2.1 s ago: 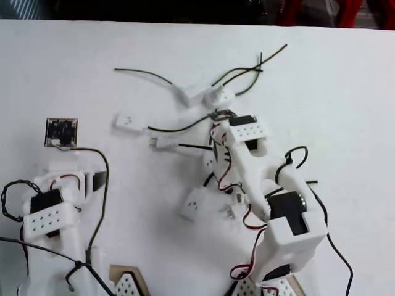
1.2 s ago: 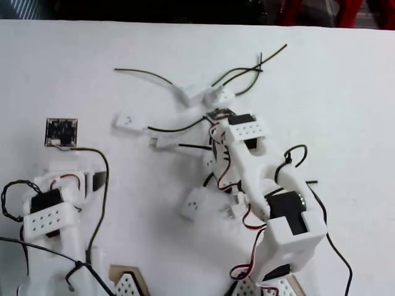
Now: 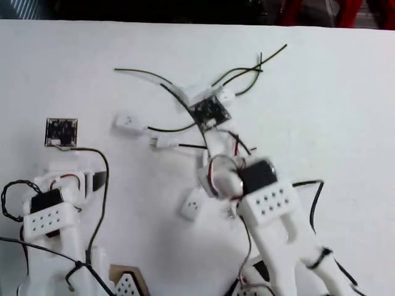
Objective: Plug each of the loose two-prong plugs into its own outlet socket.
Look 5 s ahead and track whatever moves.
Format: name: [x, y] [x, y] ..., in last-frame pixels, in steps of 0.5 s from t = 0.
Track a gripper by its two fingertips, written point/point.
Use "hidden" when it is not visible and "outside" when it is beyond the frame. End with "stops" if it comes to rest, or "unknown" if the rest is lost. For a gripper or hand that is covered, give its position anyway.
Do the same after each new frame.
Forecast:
white socket with black cord: [193, 204] [193, 204] [193, 204] [193, 204] [193, 209] [193, 209] hidden hidden [185, 190] [185, 179] [185, 176]
left gripper: [106, 174]/[69, 176] [136, 188]/[103, 181] [166, 203]/[137, 186] [197, 218]/[172, 191] [164, 183]/[145, 158] [173, 187]/[154, 163] [195, 223]/[182, 189] [206, 232]/[196, 197] [187, 209]/[179, 181] [167, 184]/[159, 158] [176, 187]/[174, 161]
right gripper: [209, 179]/[221, 173] [234, 160]/[246, 158] [259, 140]/[271, 143] [285, 121]/[296, 128] [277, 121]/[289, 130] [277, 121]/[289, 130] [280, 122]/[292, 131] stops

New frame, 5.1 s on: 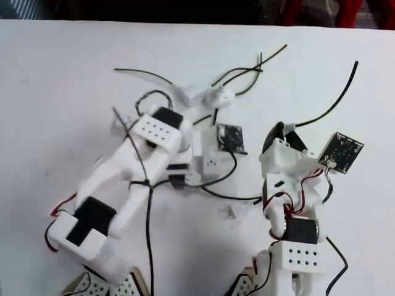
white plug with black cord: [286, 130] [286, 130] [286, 130] [286, 130] [286, 130] [280, 131] [213, 159] hidden hidden hidden hidden
white socket with black cord: [185, 176] [187, 179] [189, 181] [182, 163] [160, 166] [160, 175] [160, 175] hidden hidden hidden hidden
left gripper: [178, 189]/[178, 163] [181, 190]/[182, 167] [185, 190]/[185, 171] [179, 179]/[176, 157] [164, 178]/[152, 160] [164, 173]/[139, 151] [138, 160]/[100, 153] [139, 167]/[100, 162] [146, 180]/[109, 173] [154, 192]/[118, 184] [138, 173]/[97, 174]
right gripper: [281, 122]/[293, 131] [281, 122]/[293, 131] [281, 122]/[293, 131] [281, 122]/[293, 131] [281, 122]/[293, 131] [274, 123]/[287, 131] [205, 156]/[220, 154] [177, 172]/[191, 167] [160, 185]/[173, 178] [143, 198]/[154, 189] [146, 190]/[157, 181]

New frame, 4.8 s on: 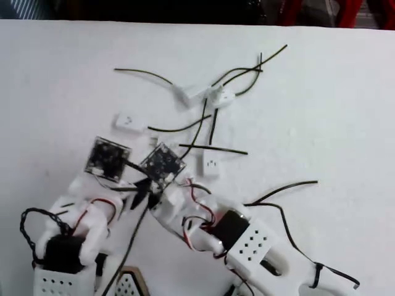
left gripper: [151, 179]/[111, 176] [119, 163]/[75, 170] [115, 162]/[72, 170] stops
right gripper: [149, 196]/[160, 187] [141, 180]/[154, 172] [146, 172]/[158, 165] [149, 175]/[160, 166] [149, 175]/[160, 166] [150, 177]/[162, 168] [151, 179]/[163, 170] [154, 164]/[167, 157] [179, 135]/[192, 130] [221, 106]/[236, 105] [232, 114]/[250, 114]

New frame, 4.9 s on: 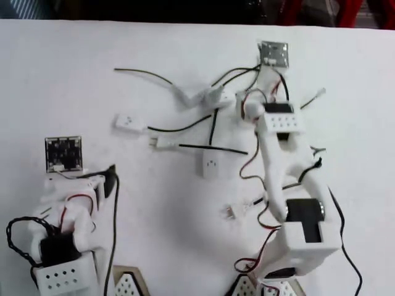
white plug with black cord: [165, 143] [165, 143] [165, 143] [165, 143] [165, 143] [165, 143] [164, 139] [164, 136] [175, 147] [182, 154] [172, 150]
right gripper: [238, 112]/[256, 113] [206, 122]/[225, 120] [176, 141]/[195, 139] [172, 150]/[190, 149] [170, 152]/[186, 151] [167, 160]/[181, 154] [178, 144]/[191, 142] [183, 143]/[194, 141] [187, 139]/[198, 136] [186, 138]/[196, 133] [167, 145]/[178, 139]

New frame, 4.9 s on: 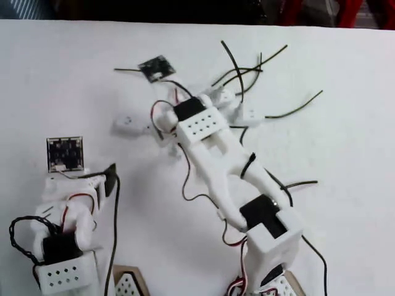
white plug with black cord: [174, 150] [166, 147] [158, 144] [161, 146] [157, 150] [156, 153] [159, 155] [150, 158] [154, 157] [163, 159] [168, 168]
left gripper: [115, 163]/[73, 171] [118, 170]/[81, 173] [120, 177]/[89, 176] stops
right gripper: [168, 145]/[179, 139] [161, 146]/[173, 139] [155, 147]/[166, 140] [158, 150]/[170, 143] [154, 155]/[166, 148] [154, 159]/[165, 153] [157, 164]/[168, 157] [149, 166]/[160, 159] [153, 164]/[164, 157] [159, 166]/[170, 159] [163, 176]/[174, 169]

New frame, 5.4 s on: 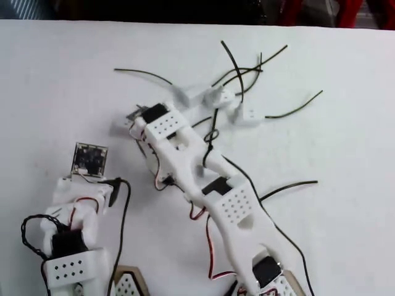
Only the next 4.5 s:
white plug with black cord: [172, 176] [173, 172] [173, 170] [174, 169] [174, 168] [175, 167] [174, 166] [175, 167] [175, 164] [173, 172]
right gripper: [166, 184]/[177, 177] [166, 177]/[177, 170] [166, 174]/[177, 166] [167, 172]/[178, 165] [168, 171]/[179, 164] [169, 171]/[180, 164] [168, 168]/[179, 161] [169, 169]/[180, 162] [168, 166]/[179, 159] [167, 176]/[178, 169]

